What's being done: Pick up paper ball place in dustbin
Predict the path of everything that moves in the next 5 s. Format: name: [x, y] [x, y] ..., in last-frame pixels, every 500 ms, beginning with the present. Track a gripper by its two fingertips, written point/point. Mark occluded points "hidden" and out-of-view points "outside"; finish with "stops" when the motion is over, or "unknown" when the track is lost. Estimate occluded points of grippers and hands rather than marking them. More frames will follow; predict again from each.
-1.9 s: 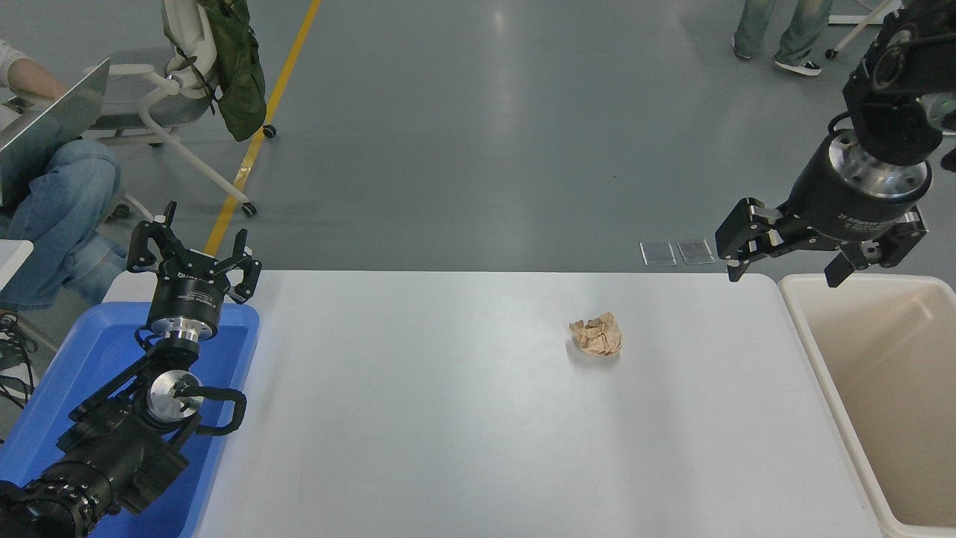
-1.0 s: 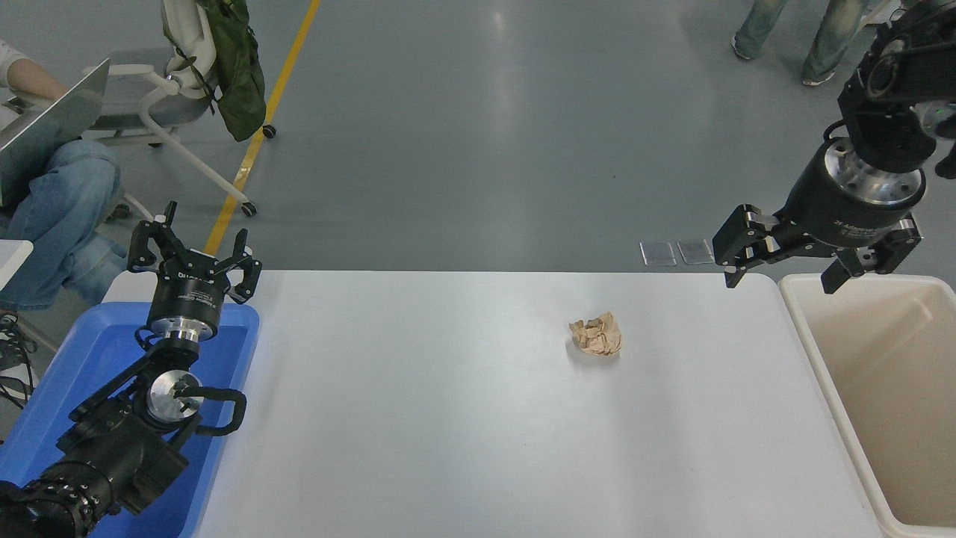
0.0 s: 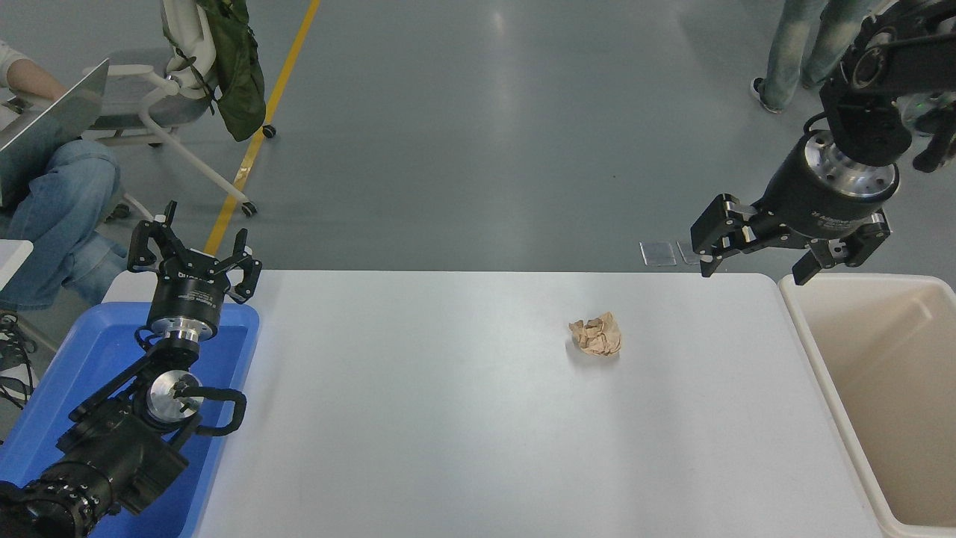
right gripper: [705, 275]/[798, 282] [687, 291]/[770, 299] [658, 306]/[733, 318] [609, 318]/[676, 337] [574, 312]/[635, 343] [587, 306]/[642, 346] [592, 307]/[642, 353] [592, 313]/[634, 358] [598, 329]/[618, 357] [599, 332]/[616, 356] [588, 315]/[603, 336]

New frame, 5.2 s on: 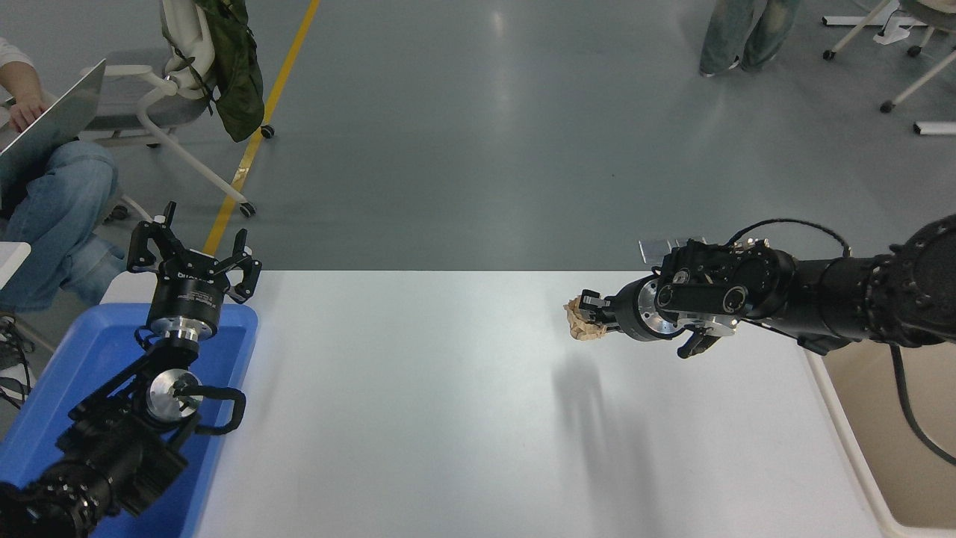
crumpled brown paper ball: [587, 318] [640, 285] [692, 230] [806, 232] [949, 285] hidden [952, 378] [922, 391] [872, 417] hidden hidden
right gripper: [581, 305]/[596, 324] [639, 274]/[657, 286] [702, 219]/[721, 226] [775, 206]/[796, 215] outside outside [931, 366]/[945, 401] [919, 371]/[923, 423] [915, 357]/[915, 416] [899, 345]/[911, 402] [839, 322]/[881, 369]

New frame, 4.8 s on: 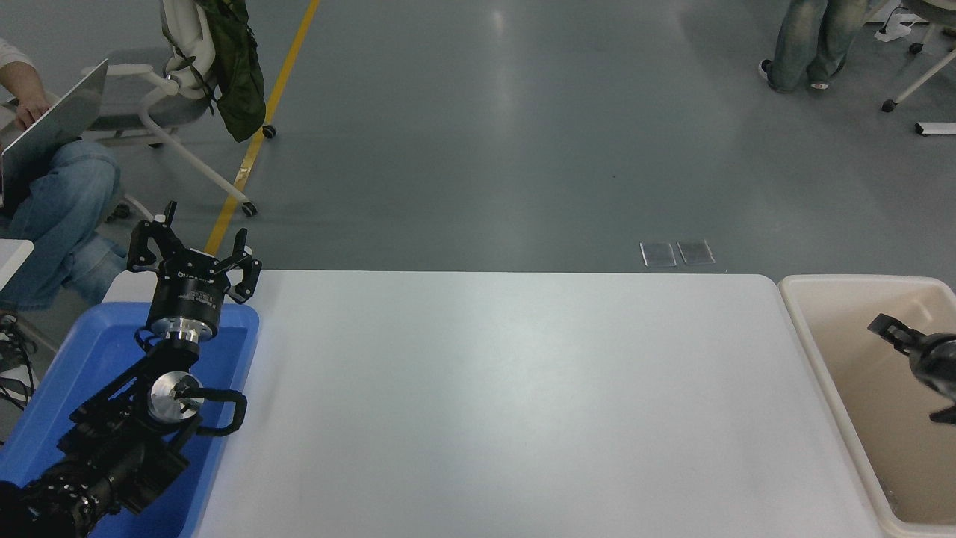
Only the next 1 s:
right gripper: [872, 324]/[904, 380] [770, 318]/[835, 347] [700, 272]/[783, 279]

